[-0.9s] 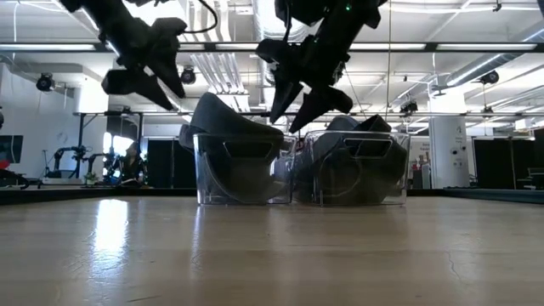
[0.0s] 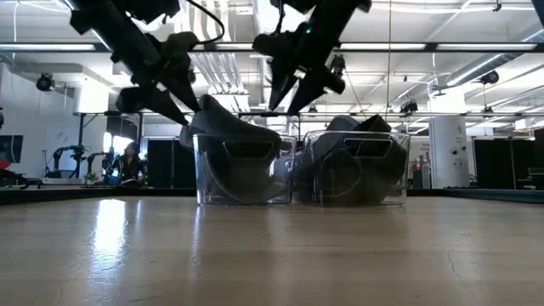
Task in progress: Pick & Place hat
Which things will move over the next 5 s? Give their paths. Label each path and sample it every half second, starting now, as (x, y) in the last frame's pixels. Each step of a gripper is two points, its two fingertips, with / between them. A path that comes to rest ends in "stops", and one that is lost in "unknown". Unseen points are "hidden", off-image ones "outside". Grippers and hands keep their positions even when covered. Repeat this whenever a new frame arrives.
robot's left gripper: (191, 117)/(201, 106) (184, 40)/(186, 19) (173, 17)/outside outside (124, 4)/outside (122, 39)/(101, 13) (121, 55)/(101, 31) (119, 62)/(99, 46) (122, 68)/(103, 53) stops
robot's right gripper: (270, 109)/(286, 115) (303, 31)/(312, 43) (403, 34)/(410, 53) outside/(419, 1) outside/(442, 18) (452, 39)/(434, 65) (451, 51)/(434, 75) (451, 51)/(434, 75) (451, 51)/(434, 76) (451, 51)/(434, 76) (452, 48)/(434, 71)

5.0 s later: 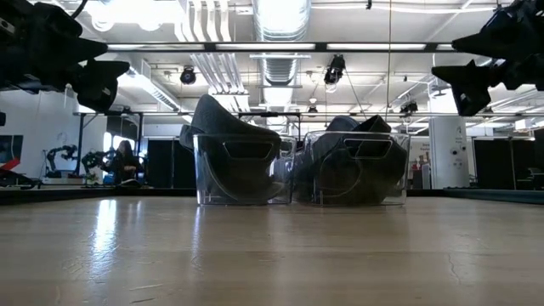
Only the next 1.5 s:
robot's right gripper: (452, 48)/(434, 71) (461, 55)/(438, 68) stops

